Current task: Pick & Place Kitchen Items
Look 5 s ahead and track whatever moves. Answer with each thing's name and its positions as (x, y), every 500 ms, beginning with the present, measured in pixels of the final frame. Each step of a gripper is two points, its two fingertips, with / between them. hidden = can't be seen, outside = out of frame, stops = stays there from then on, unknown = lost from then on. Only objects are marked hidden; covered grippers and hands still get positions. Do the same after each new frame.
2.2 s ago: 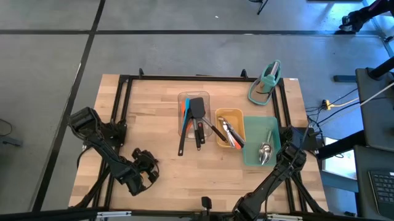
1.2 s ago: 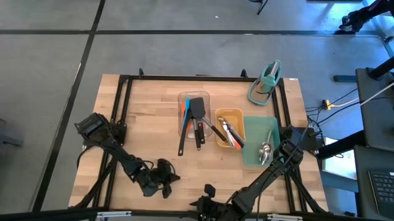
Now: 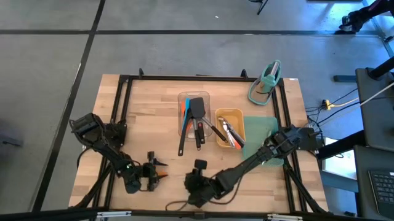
robot's left gripper: (168, 165)/(168, 174) (166, 170)/(164, 179) (163, 171)/(162, 180) (166, 171)/(164, 180) (165, 171)/(164, 179) (166, 172)/(165, 178) (166, 172)/(165, 178) (166, 172)/(165, 178) stops

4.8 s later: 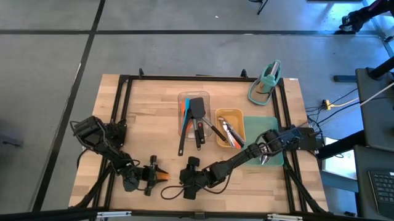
orange spatula with clear handle: (175, 177) (175, 176) (175, 178) (175, 181) (181, 157) (189, 129) (190, 117) (191, 116) (190, 116) (190, 117) (190, 120)
robot's left gripper: (169, 174)/(168, 180) (169, 173)/(168, 179) (168, 173)/(168, 179) (159, 176)/(158, 183) (159, 177)/(158, 184) (159, 178)/(158, 185) stops
robot's right gripper: (180, 182)/(181, 172) (183, 178)/(183, 177) (182, 179)/(182, 178) (180, 184)/(181, 184) (181, 165)/(181, 164) (188, 135)/(189, 135) (190, 123)/(191, 123) (192, 123)/(193, 123) (193, 125)/(193, 125) (191, 125)/(192, 125) (188, 127)/(191, 127)

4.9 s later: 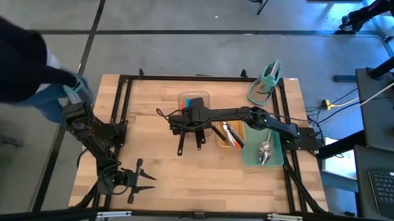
robot's left gripper: (157, 180)/(156, 187) (157, 180)/(156, 187) (157, 180)/(156, 187) (158, 178)/(157, 184) (161, 177)/(160, 184) (162, 177)/(161, 183) (166, 174)/(165, 180) (167, 174)/(166, 181) (169, 172)/(168, 178) (173, 164)/(173, 170) (176, 162)/(176, 168)
robot's right gripper: (189, 127)/(191, 127) (184, 131)/(192, 128) (170, 135)/(176, 130) (175, 164)/(178, 153) (188, 165)/(192, 156) (200, 162)/(206, 154) (212, 159)/(219, 152) (219, 159)/(226, 152) (227, 149)/(233, 142) (233, 143)/(237, 135) (239, 149)/(238, 139)

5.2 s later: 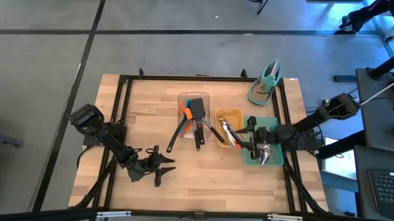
robot's left gripper: (176, 162)/(176, 167) (175, 165)/(176, 170) (175, 165)/(176, 171) (175, 165)/(176, 171) (175, 164)/(176, 170) (176, 161)/(176, 166) (181, 161)/(179, 167) (178, 150)/(175, 157) (174, 138)/(172, 145) (166, 132)/(164, 138) (165, 128)/(164, 134)
robot's right gripper: (235, 142)/(234, 133) (231, 130)/(232, 121) (237, 130)/(239, 122) (243, 129)/(245, 121) (250, 133)/(250, 123) (249, 135)/(248, 125) stops

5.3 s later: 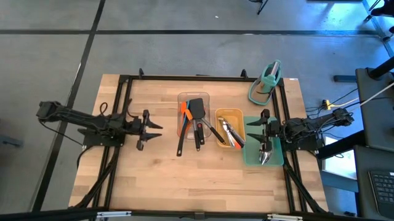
robot's left gripper: (164, 128)/(163, 134) (160, 129)/(159, 135) (157, 128)/(155, 134) (157, 129)/(155, 135) (157, 128)/(156, 134) (157, 128)/(156, 134) (157, 128)/(155, 134) (157, 128)/(155, 133) (156, 126)/(155, 132) (156, 128)/(156, 129) (157, 129)/(157, 129)

